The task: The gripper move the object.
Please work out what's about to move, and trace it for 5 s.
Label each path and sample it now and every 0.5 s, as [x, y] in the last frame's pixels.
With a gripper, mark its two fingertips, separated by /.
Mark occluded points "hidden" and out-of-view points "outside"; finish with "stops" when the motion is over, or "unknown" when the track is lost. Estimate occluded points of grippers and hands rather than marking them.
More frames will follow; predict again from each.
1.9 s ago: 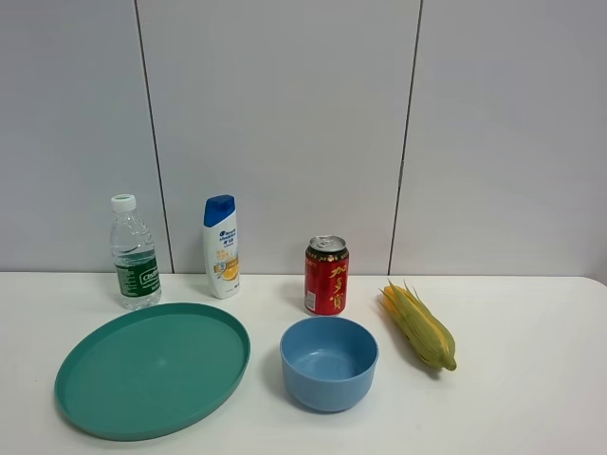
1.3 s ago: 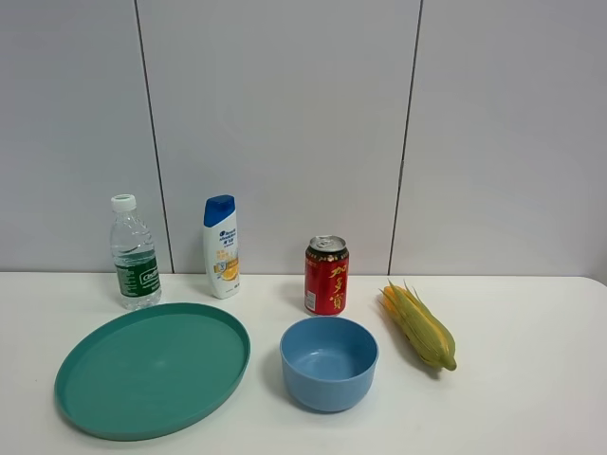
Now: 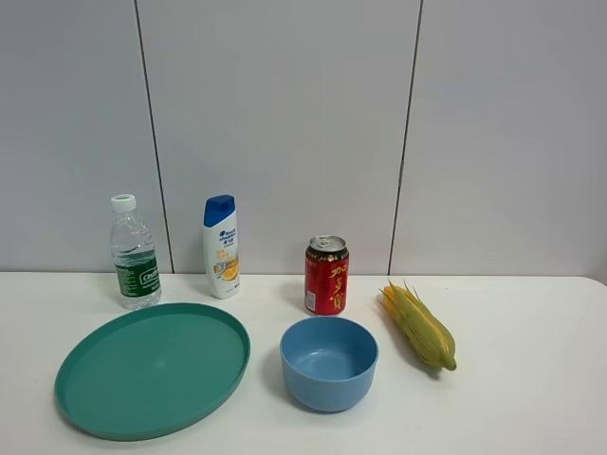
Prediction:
black robot gripper: outside outside outside [488, 29]/[496, 21] [268, 178]/[276, 173] [230, 210]/[236, 206] [233, 221]/[240, 217] [238, 242]/[245, 238] [230, 261]/[242, 256] [211, 267]/[239, 256] [200, 249]/[237, 239]

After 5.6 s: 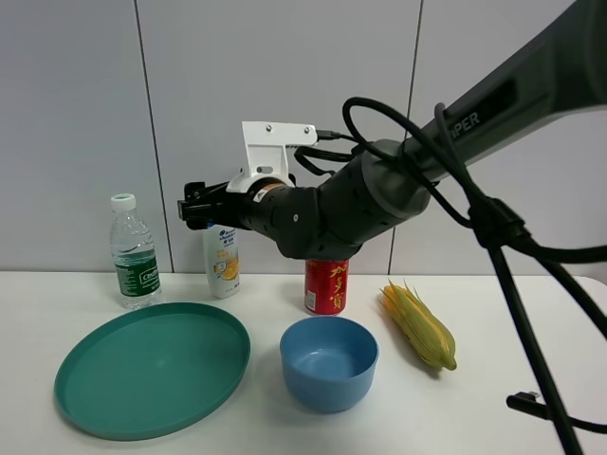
black robot gripper: [189, 219]/[234, 213] [184, 256]/[232, 250] [182, 259]/[235, 252] [182, 259]/[236, 253] [178, 253]/[232, 248] [178, 265]/[234, 259] [184, 273]/[241, 266] [187, 270]/[243, 263] [187, 274]/[243, 267] [194, 270]/[237, 266] [208, 266]/[230, 264]

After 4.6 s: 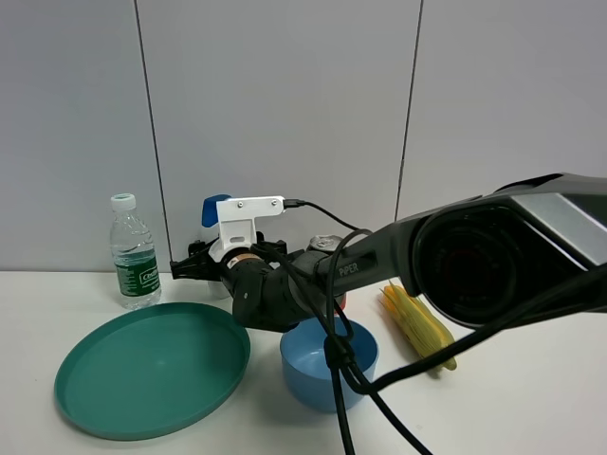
white shampoo bottle with blue cap: [219, 247] [222, 248] [216, 244] [206, 222] [195, 130] [238, 99] [307, 111] [376, 123] [406, 158] [387, 179] [385, 177]
black robot gripper: [196, 269]/[235, 265] [211, 265]/[230, 264] [206, 258]/[226, 255] [196, 232]/[217, 229] [184, 142]/[207, 137] [227, 112]/[252, 105] [296, 123]/[322, 115] [365, 134]/[391, 124] [398, 170]/[425, 160] [375, 197]/[405, 186] [366, 190]/[398, 181]

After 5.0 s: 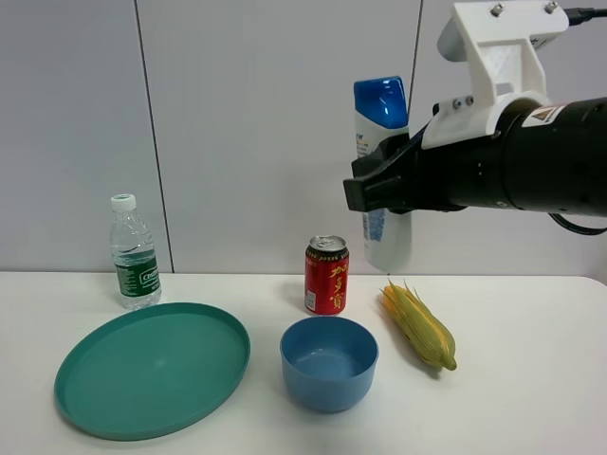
white shampoo bottle with blue cap: [383, 174] [411, 201] [420, 228] [374, 258] [328, 288] [277, 315] [264, 350] [257, 351] [241, 365] [241, 373] [254, 374]
black robot gripper: [364, 189]/[396, 180] [387, 205]/[420, 196] [393, 226]/[426, 216] [345, 258]/[379, 245] [298, 291]/[332, 274] [247, 320]/[281, 303] [235, 359]/[268, 337] [229, 361]/[262, 339] [211, 372]/[246, 346] [205, 381]/[248, 344] [204, 383]/[264, 331]

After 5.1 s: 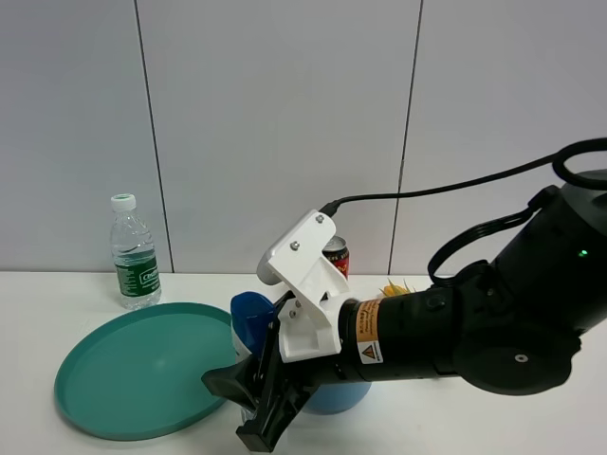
black robot gripper: [205, 383]/[269, 327] [212, 320]/[276, 272] [219, 256]/[282, 217] [225, 193]/[288, 161] outside outside outside outside outside outside outside

